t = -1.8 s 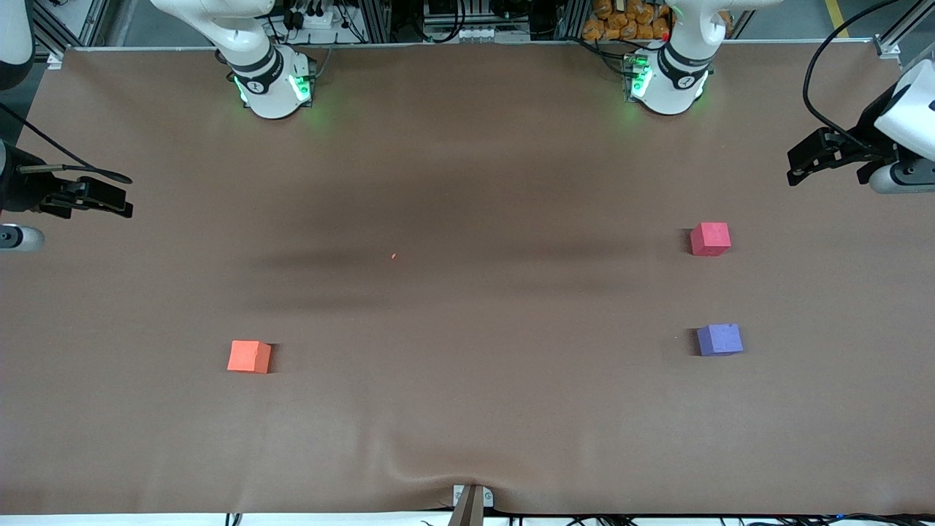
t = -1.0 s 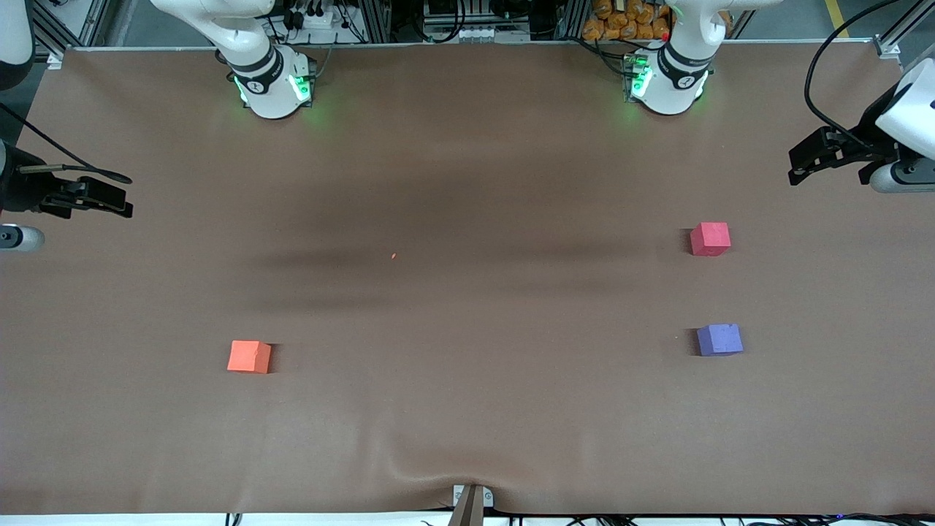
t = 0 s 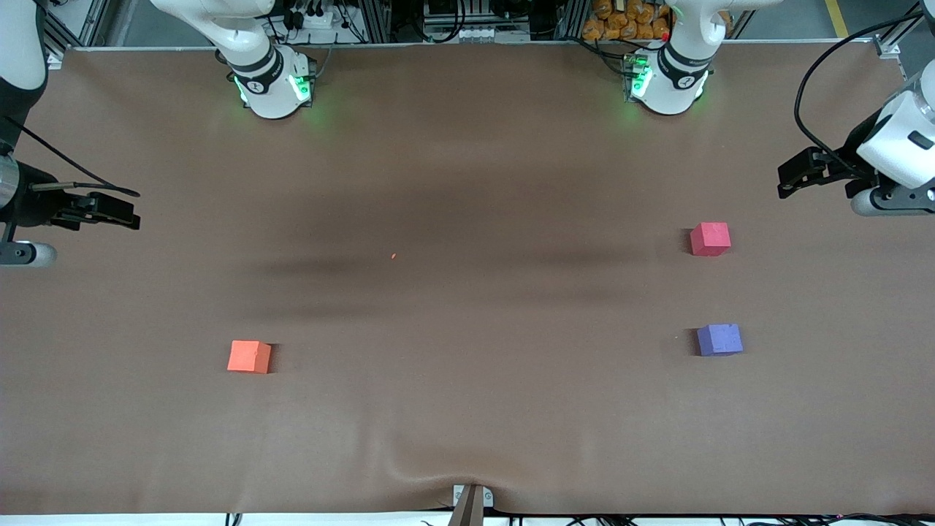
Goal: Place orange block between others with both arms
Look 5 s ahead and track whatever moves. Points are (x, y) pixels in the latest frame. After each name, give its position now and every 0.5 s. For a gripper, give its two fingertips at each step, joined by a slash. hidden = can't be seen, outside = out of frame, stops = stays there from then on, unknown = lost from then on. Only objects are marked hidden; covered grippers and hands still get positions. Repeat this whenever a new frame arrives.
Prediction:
orange block: (250, 357) (250, 357) (250, 357) (250, 357) (250, 357) (250, 357) (250, 357) (250, 357) (249, 358) (299, 351) (364, 325)
robot's right gripper: (82, 224)/(136, 223) (85, 230)/(139, 229) (86, 234)/(140, 233) (88, 236)/(142, 235) (96, 241)/(149, 239) (170, 293)/(205, 290) (205, 340)/(247, 336) (220, 349)/(259, 346) (233, 356)/(259, 355) (276, 350)/(299, 348) (389, 307)/(413, 306)

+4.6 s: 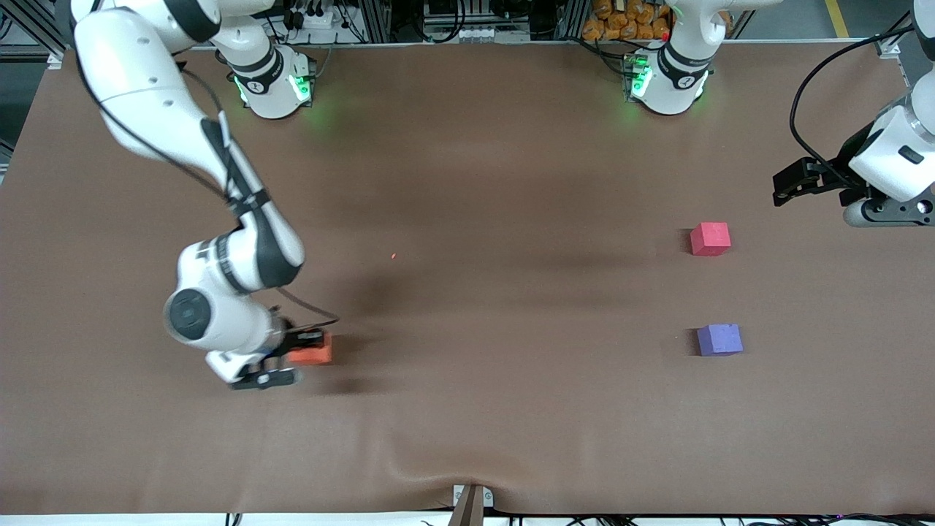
orange block: (310, 349) (375, 320) (441, 290) (491, 267) stops
robot's left gripper: (778, 201)/(838, 201) (775, 203)/(835, 202) (774, 207)/(834, 207) (774, 208)/(833, 208) (774, 208)/(834, 208) (775, 210)/(834, 209) (771, 211)/(831, 211) (723, 235)/(779, 239) (562, 242)/(611, 245) (486, 248)/(529, 248) (467, 253)/(506, 252)
robot's right gripper: (296, 346)/(318, 344) (409, 298)/(432, 297) (470, 270)/(491, 268) (474, 263)/(507, 260) (445, 273)/(486, 274) (341, 301)/(385, 306) (246, 288)/(292, 288) (163, 267)/(214, 257) (132, 227)/(188, 216) (125, 199)/(184, 195) (113, 184)/(173, 181)

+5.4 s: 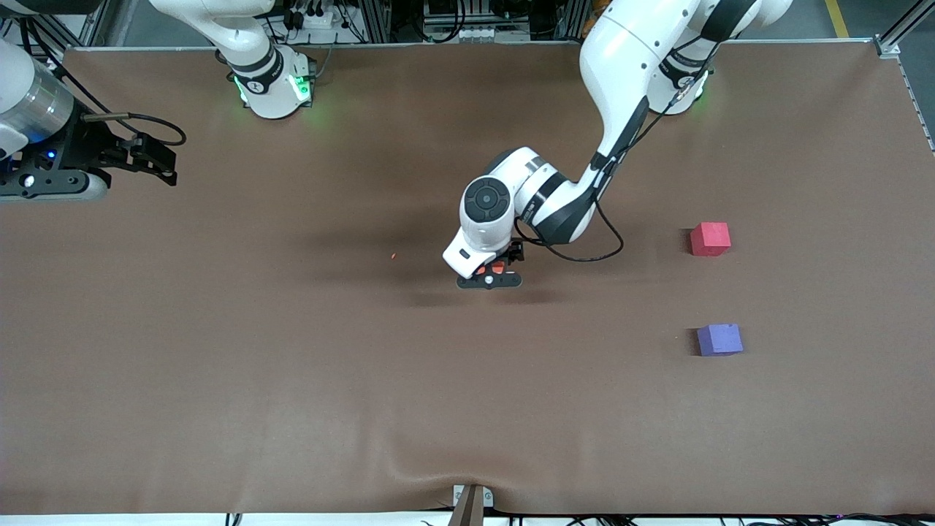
orange block: (491, 267) hidden hidden hidden hidden hidden (712, 296) stops
robot's left gripper: (467, 260)/(506, 259) (472, 264)/(508, 265) (486, 273)/(508, 273) (569, 291)/(594, 290) (662, 298)/(687, 297) (703, 301)/(726, 302) (700, 292)/(722, 292) (707, 288)/(729, 288) (704, 288)/(726, 288) (702, 288)/(725, 288) (698, 295)/(737, 296)
robot's right gripper: (112, 183)/(172, 180) (104, 175)/(165, 172) (102, 178)/(158, 176) (91, 195)/(150, 190) stops

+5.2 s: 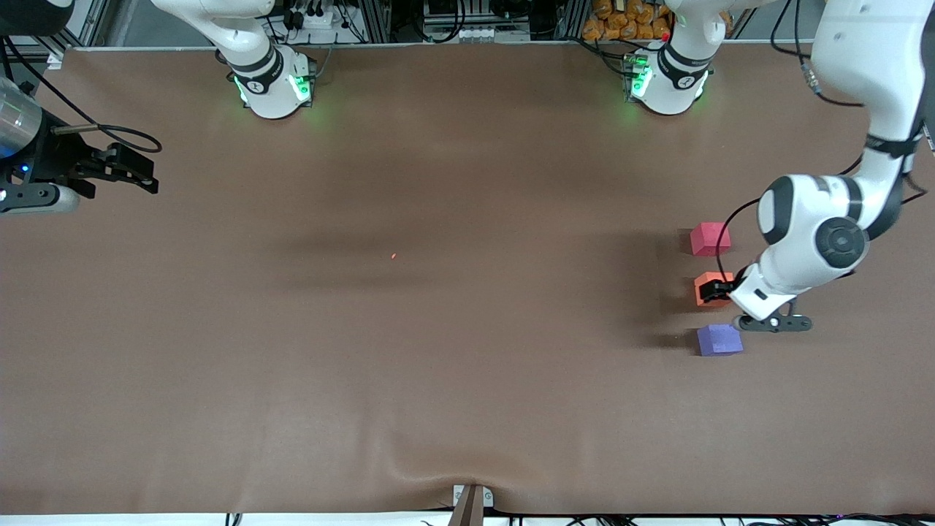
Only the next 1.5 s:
robot's left gripper: (707, 299)/(748, 299) (748, 287)/(801, 288) (792, 265)/(853, 265) (802, 220)/(865, 221)

